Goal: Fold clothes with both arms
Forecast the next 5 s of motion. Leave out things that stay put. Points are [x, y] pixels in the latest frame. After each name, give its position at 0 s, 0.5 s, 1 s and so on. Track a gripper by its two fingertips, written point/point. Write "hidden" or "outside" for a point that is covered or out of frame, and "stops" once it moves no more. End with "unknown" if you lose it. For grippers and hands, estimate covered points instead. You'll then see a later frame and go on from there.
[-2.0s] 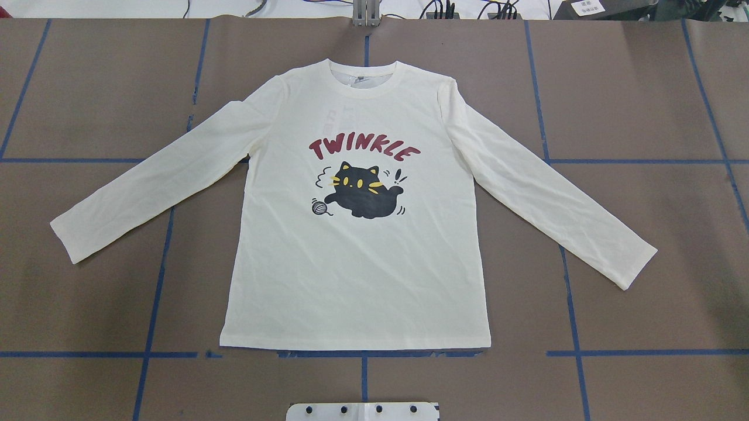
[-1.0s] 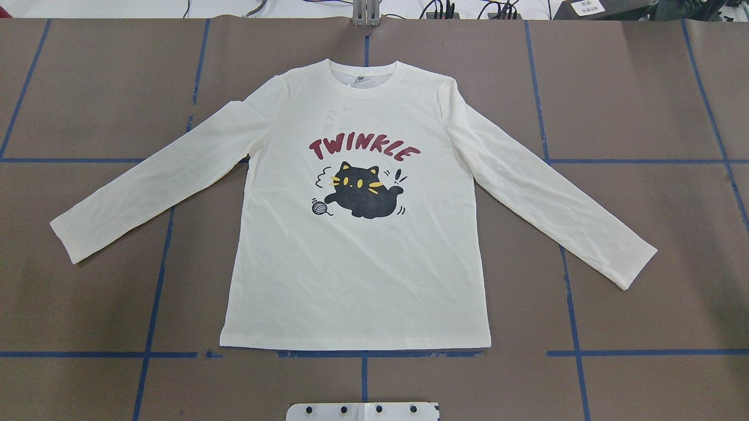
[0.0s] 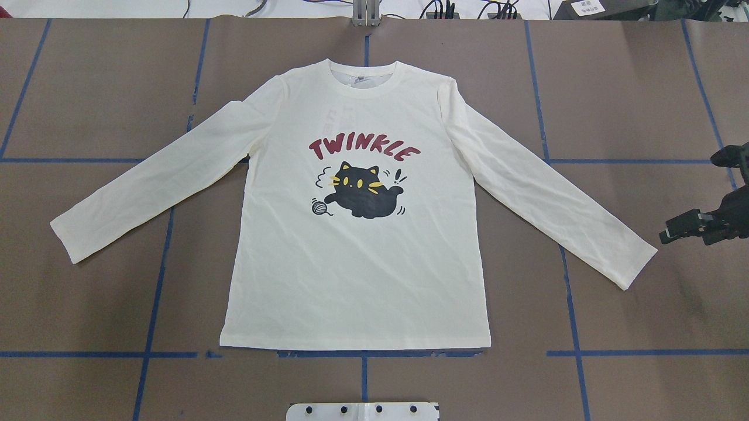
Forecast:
white long-sleeved shirt: [356, 208] [356, 208] [356, 208] [356, 208] [356, 208] [356, 208] [354, 208] [349, 207] [343, 207] [337, 208] [334, 208]
robot's right gripper: [663, 239]/[703, 240] [641, 250]/[682, 251] [635, 247]/[675, 249] [638, 248]/[676, 252] [637, 249]/[672, 252] [638, 249]/[656, 251] [630, 249]/[630, 249] [524, 199]/[524, 200] [385, 128]/[386, 129] [278, 133]/[279, 133] [254, 154]/[255, 154]

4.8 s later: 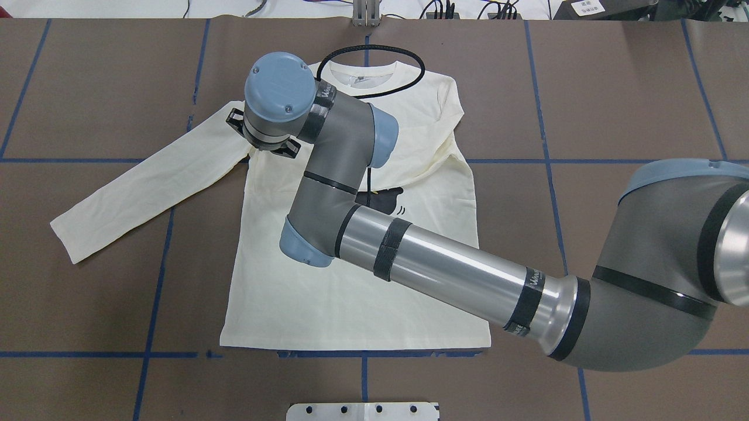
robot's left gripper: outside outside outside outside/[2, 174] [13, 198]/[50, 200] [26, 212]/[62, 212] [40, 217]/[68, 216] [46, 220]/[72, 219] [51, 222]/[71, 222] [65, 221]/[65, 221] [106, 203]/[106, 203]
robot's right gripper: [260, 146]/[261, 147] [249, 163]/[250, 164] [234, 161]/[245, 166] [229, 156]/[269, 176] [337, 175]/[377, 197] [445, 170]/[484, 189] [480, 173]/[520, 190] [484, 174]/[524, 191] [484, 174]/[523, 191] [484, 175]/[524, 191] [510, 163]/[550, 180]

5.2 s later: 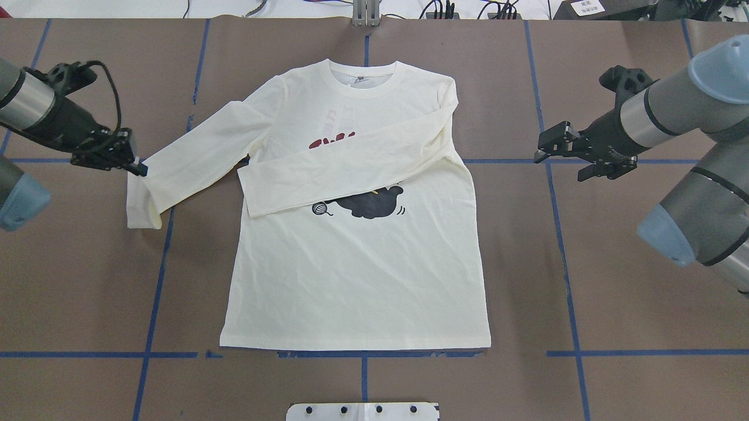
white long-sleeved shirt: [342, 208] [351, 210] [357, 210] stops
robot's left gripper: [146, 176]/[147, 176] [266, 122]/[266, 121] [410, 136]/[411, 136] [454, 154]/[455, 154] [457, 164]/[474, 155] [382, 182]/[410, 168] [317, 181]/[346, 170] [311, 183]/[339, 172] stops
robot's right gripper: [536, 160]/[576, 176] [573, 161]/[612, 177] [583, 163]/[622, 178] [585, 163]/[624, 178] [575, 162]/[614, 177] [512, 200]/[552, 215] [462, 276]/[499, 297] [460, 308]/[494, 332] [466, 323]/[498, 346] [473, 332]/[501, 351] [483, 342]/[485, 343]

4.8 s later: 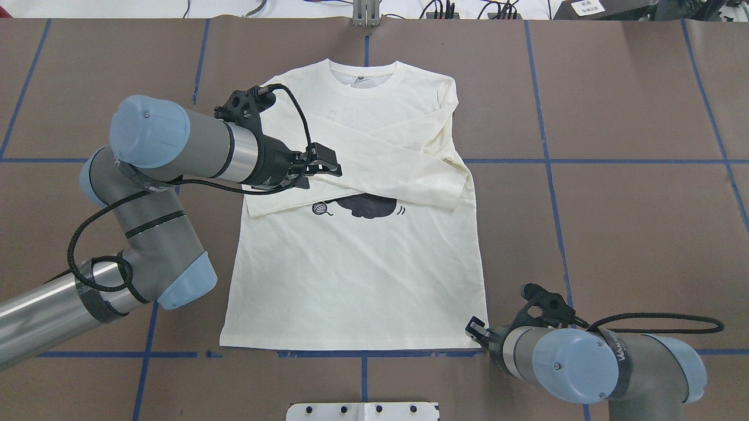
white long-sleeved shirt: [357, 210] [357, 210] [357, 210] [357, 210] [357, 210] [357, 210] [357, 211] [361, 220] [364, 229] [367, 233] [367, 197]
robot's left gripper: [310, 183]/[340, 172] [308, 186]/[337, 173] [269, 264]/[299, 249] [206, 315]/[239, 302] [207, 336]/[238, 324] [215, 344]/[237, 335] [223, 346]/[232, 343] [231, 349]/[231, 349] [234, 368]/[234, 368] [248, 358]/[248, 358] [252, 245]/[252, 245]
robot's right gripper: [480, 339]/[489, 345] [482, 342]/[483, 343] [485, 344]/[486, 344] [487, 345]/[488, 346] [487, 346]/[488, 346] [487, 345]/[488, 346] [487, 345]/[488, 346] [487, 346]/[488, 346] [503, 360]/[504, 361] [510, 334]/[512, 335] [499, 247]/[500, 248]

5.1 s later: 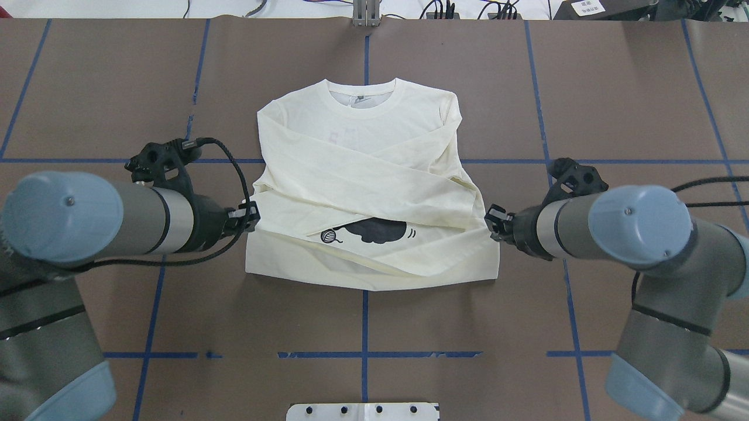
white long-sleeved shirt: [366, 191] [366, 171] [365, 162] [364, 158] [363, 157] [363, 157] [363, 157] [363, 157] [363, 157] [363, 158] [386, 180]
robot's left gripper: [252, 227]/[252, 227] [251, 155]/[251, 155] [248, 128]/[248, 128] [246, 123]/[246, 123] [245, 123]/[246, 122] [229, 115]/[247, 109] [233, 110]/[252, 104] [235, 109]/[255, 102] [235, 109]/[255, 103] [235, 109]/[255, 102] [242, 103]/[262, 96]
robot's right gripper: [495, 232]/[496, 232] [486, 149]/[487, 150] [476, 123]/[477, 124] [470, 113]/[471, 113] [469, 111]/[471, 111] [462, 107]/[479, 116] [461, 151]/[484, 165] [464, 188]/[490, 206] [471, 197]/[494, 213] [482, 206]/[483, 207] [504, 244]/[505, 244]

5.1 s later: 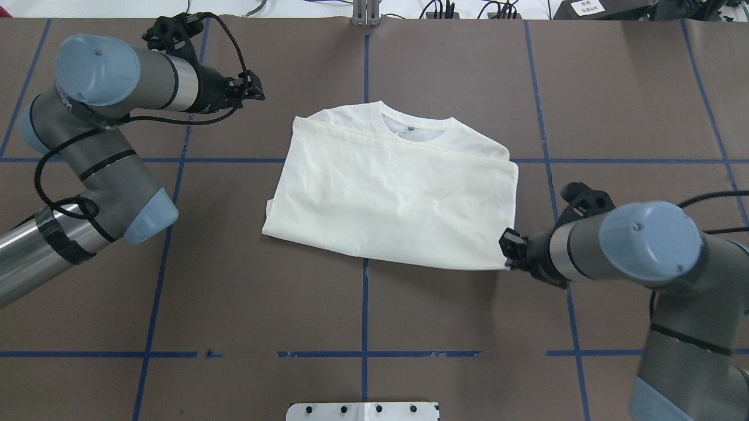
white long-sleeved shirt: [396, 188] [440, 278] [447, 298] [447, 298] [447, 298] [446, 297] [442, 293] [410, 266] [378, 221] [372, 211] [372, 212]
robot's left gripper: [243, 103]/[263, 96] [254, 114]/[274, 106] [266, 167]/[288, 154] [292, 252]/[314, 236] [300, 279]/[322, 265] [302, 277]/[320, 266] [304, 252]/[305, 251] [283, 175]/[284, 175] [299, 98]/[301, 97] [291, 100]/[309, 90] [281, 112]/[300, 101]
robot's right gripper: [509, 262]/[510, 263] [521, 414]/[523, 415] [501, 408]/outside [495, 283]/[538, 313] [494, 259]/[534, 290] [495, 259]/[535, 290] [497, 258]/[536, 289] [491, 257]/[531, 288] [463, 254]/[502, 285] [433, 267]/[472, 295] [422, 289]/[459, 315]

